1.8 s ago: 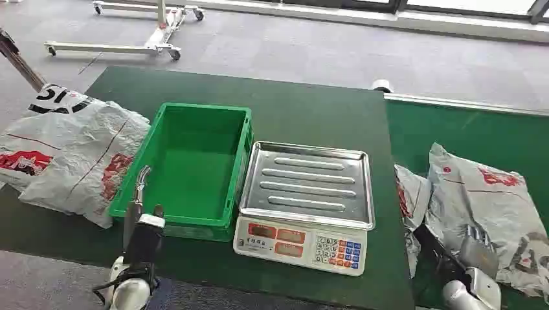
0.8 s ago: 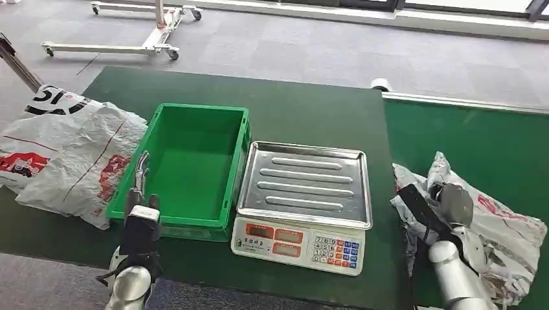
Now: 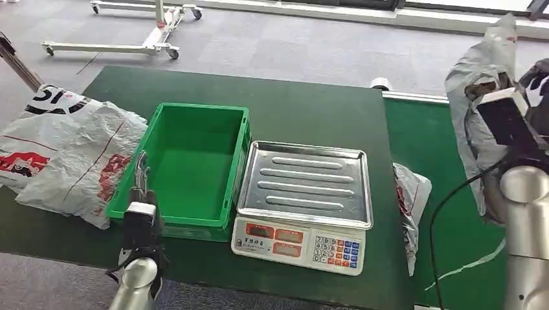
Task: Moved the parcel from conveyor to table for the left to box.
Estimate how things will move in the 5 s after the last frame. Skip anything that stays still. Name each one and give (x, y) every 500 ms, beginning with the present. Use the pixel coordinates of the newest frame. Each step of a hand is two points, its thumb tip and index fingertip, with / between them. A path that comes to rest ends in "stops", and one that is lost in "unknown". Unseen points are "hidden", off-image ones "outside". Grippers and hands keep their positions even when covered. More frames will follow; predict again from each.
grey plastic parcel: (491, 124) (333, 151) (322, 154) (336, 155) (347, 156) (347, 156) (347, 156) (346, 154) (347, 151) (351, 153) (353, 155)
left robot hand: (151, 193)/(144, 153) (160, 190)/(154, 152) (161, 194)/(156, 156) (161, 197)/(154, 159) (160, 198)/(153, 161) (161, 197)/(153, 159) (198, 161)/(178, 122) (236, 143)/(220, 97) (270, 149)/(268, 95) (287, 152)/(290, 100) (297, 153)/(306, 98)
right robot hand: (502, 88)/(523, 80) (308, 130)/(323, 109) (280, 153)/(288, 130) (369, 108)/(382, 82) (460, 69)/(476, 41) (474, 68)/(494, 39) (430, 151)/(446, 126) (391, 211)/(401, 186) (374, 224)/(383, 199) (384, 222)/(395, 197) (395, 221)/(404, 197)

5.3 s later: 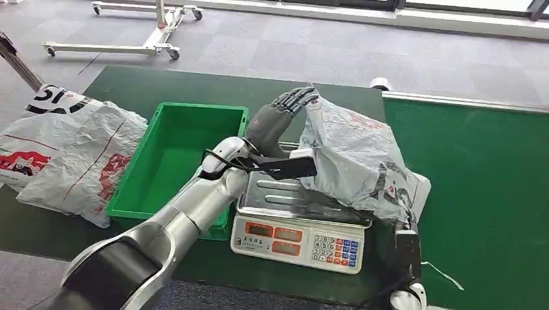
grey plastic parcel: (353, 157) (353, 157) (352, 157) (349, 158) (345, 156) (343, 152) (341, 150) (341, 150) (338, 153) (336, 157) (334, 159)
green plastic crate: (184, 170) (184, 170) (183, 169) (183, 169) (180, 167) (176, 165) (172, 164) (172, 164) (161, 172) (150, 181) (141, 188)
digital weighing scale: (303, 206) (303, 206) (303, 206) (302, 206) (300, 201) (296, 194) (293, 188) (293, 188) (289, 192) (286, 196) (284, 200)
left robot hand: (302, 154)/(317, 96) (305, 157)/(321, 97) (330, 195)/(358, 141) (331, 229)/(356, 181) (312, 223)/(328, 177) (290, 196)/(296, 152) (273, 174)/(271, 130) (273, 171)/(269, 128) (199, 213)/(217, 159) (125, 256)/(166, 191) (66, 289)/(125, 216)
right robot hand: (396, 221)/(404, 197) (396, 221)/(403, 196) (397, 222)/(403, 198) (393, 225)/(401, 204) (386, 226)/(395, 207) (379, 225)/(387, 208) (374, 224)/(380, 208) (373, 224)/(378, 207) (382, 229)/(391, 213) (392, 235)/(405, 219) (399, 240)/(415, 224)

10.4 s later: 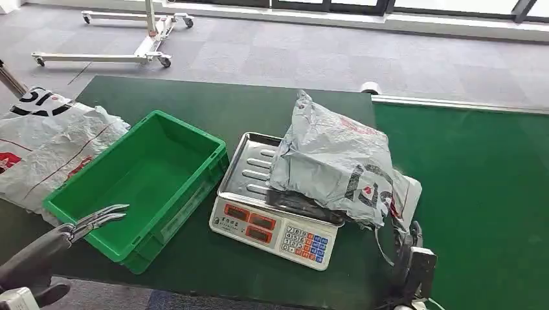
left robot hand: (67, 289)/(124, 215) (67, 289)/(124, 215) (67, 289)/(124, 215) (77, 276)/(111, 207) (118, 224)/(62, 177) (133, 224)/(85, 177) (164, 217)/(120, 167) (199, 208)/(159, 155) (220, 203)/(183, 147) (220, 203)/(183, 147) (209, 203)/(166, 150)
right robot hand: (399, 240)/(415, 224) (399, 240)/(415, 224) (399, 240)/(415, 224) (405, 235)/(426, 216) (428, 214)/(472, 185) (430, 213)/(481, 184) (404, 212)/(450, 179) (371, 209)/(408, 172) (352, 208)/(383, 168) (352, 208)/(383, 168) (364, 210)/(400, 171)

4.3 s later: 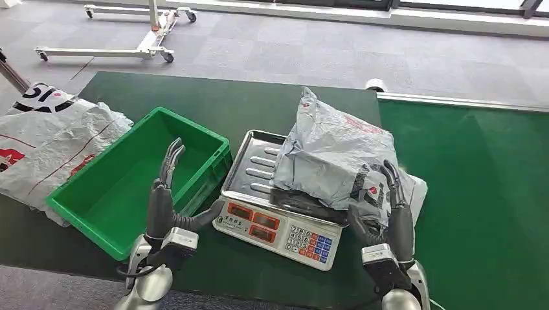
left robot hand: (220, 203)/(183, 147) (220, 203)/(183, 147) (191, 204)/(140, 153) (162, 205)/(97, 158) (145, 206)/(71, 162) (145, 206)/(71, 162) (145, 206)/(71, 162) (145, 206)/(71, 162) (145, 206)/(71, 162) (145, 206)/(71, 162) (170, 197)/(118, 153)
right robot hand: (352, 208)/(383, 168) (352, 208)/(383, 168) (383, 212)/(425, 176) (414, 215)/(467, 185) (434, 218)/(492, 190) (434, 218)/(492, 190) (435, 218)/(492, 190) (435, 218)/(492, 190) (435, 218)/(492, 190) (435, 218)/(492, 190) (422, 215)/(475, 187)

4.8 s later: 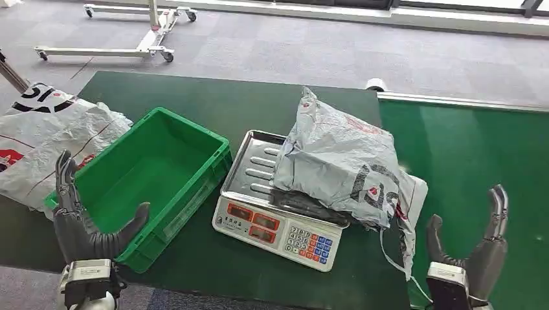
left robot hand: (145, 206)/(71, 162) (208, 184)/(187, 140) (244, 175)/(257, 129) (243, 178)/(258, 132) stops
right robot hand: (435, 218)/(492, 190) (403, 211)/(450, 182) (383, 208)/(422, 177) stops

